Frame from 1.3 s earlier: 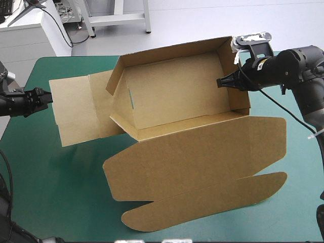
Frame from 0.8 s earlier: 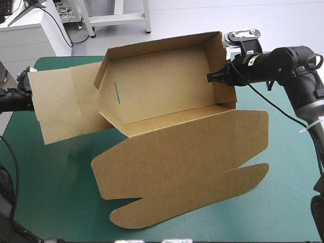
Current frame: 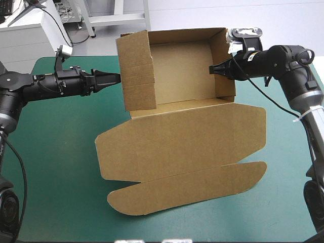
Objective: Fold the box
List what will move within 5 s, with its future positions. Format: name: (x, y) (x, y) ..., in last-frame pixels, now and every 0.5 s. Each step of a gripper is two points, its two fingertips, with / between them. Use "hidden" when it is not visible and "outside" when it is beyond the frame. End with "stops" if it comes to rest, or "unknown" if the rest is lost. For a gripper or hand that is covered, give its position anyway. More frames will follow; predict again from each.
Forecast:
brown cardboard box: (181, 125) (183, 127) (181, 132) (171, 132) (170, 132) (172, 136) (177, 152) (180, 161) stops
left gripper: (124, 76)/(124, 80) (129, 75)/(129, 79) (138, 91)/(138, 96) (110, 81)/(129, 82) (109, 80)/(128, 81) (115, 90)/(119, 90) (123, 108)/(128, 108) (130, 120)/(135, 120) (133, 125)/(138, 125) (122, 115)/(144, 117) (106, 79)/(129, 82)
right gripper: (223, 68)/(228, 67) (223, 70)/(228, 69) (216, 74)/(221, 73) (211, 77)/(216, 76) (209, 79)/(214, 78) (212, 84)/(217, 83) (214, 102)/(219, 101) (213, 114)/(219, 113) (211, 119)/(217, 118) (204, 116)/(227, 113) (210, 101)/(233, 98)

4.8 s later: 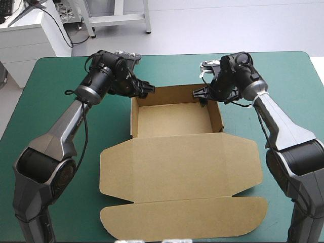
brown cardboard box: (180, 164) (180, 164) (180, 164) (180, 164) (201, 147) (239, 119) (273, 125) (278, 131) stops
left gripper: (121, 95)/(143, 98) (80, 51)/(105, 53) (69, 102)/(86, 105) (59, 157)/(67, 160) (55, 182)/(59, 185) (55, 182)/(59, 185) (55, 182)/(59, 185) (55, 182)/(59, 185) (55, 182)/(60, 186) (56, 185)/(60, 188) (59, 192)/(64, 196)
right gripper: (203, 106)/(226, 104) (222, 93)/(245, 89) (215, 104)/(237, 100) (208, 116)/(228, 112) (232, 106)/(246, 104) (282, 81)/(287, 81) (323, 95)/(323, 97) (322, 115)/(323, 120) (303, 104)/(316, 105) (286, 104)/(306, 103) (280, 141)/(290, 140)

